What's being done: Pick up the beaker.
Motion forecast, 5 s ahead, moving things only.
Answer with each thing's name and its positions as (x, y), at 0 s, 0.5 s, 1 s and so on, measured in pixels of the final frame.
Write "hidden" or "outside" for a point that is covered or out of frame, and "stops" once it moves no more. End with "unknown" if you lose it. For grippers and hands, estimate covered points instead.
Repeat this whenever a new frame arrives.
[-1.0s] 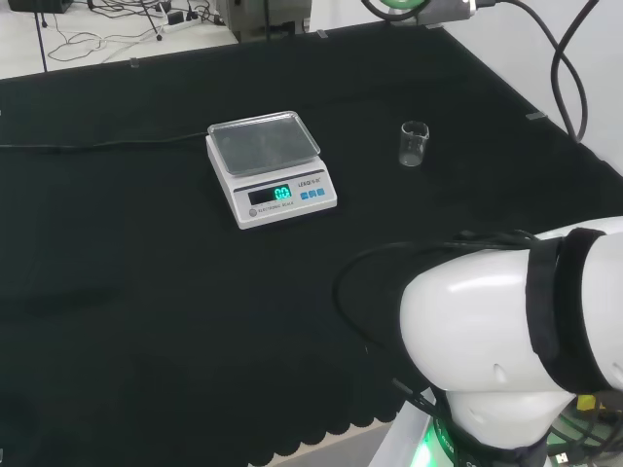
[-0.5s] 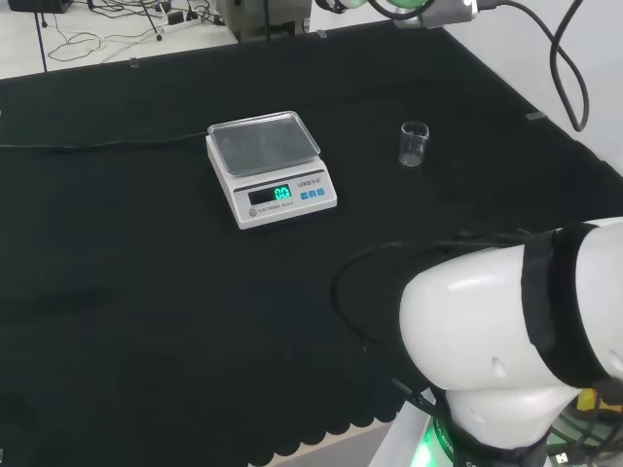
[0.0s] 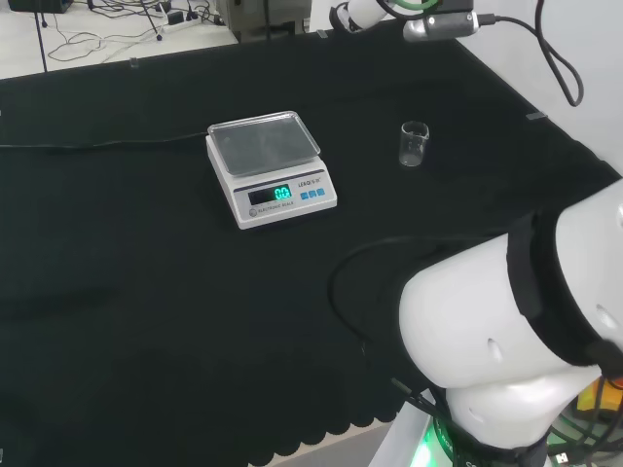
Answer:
robot's hand: outside (355, 27) (370, 49) (376, 34) (391, 64) (406, 86) (399, 95) (390, 105) (392, 118) (394, 129) (397, 140)

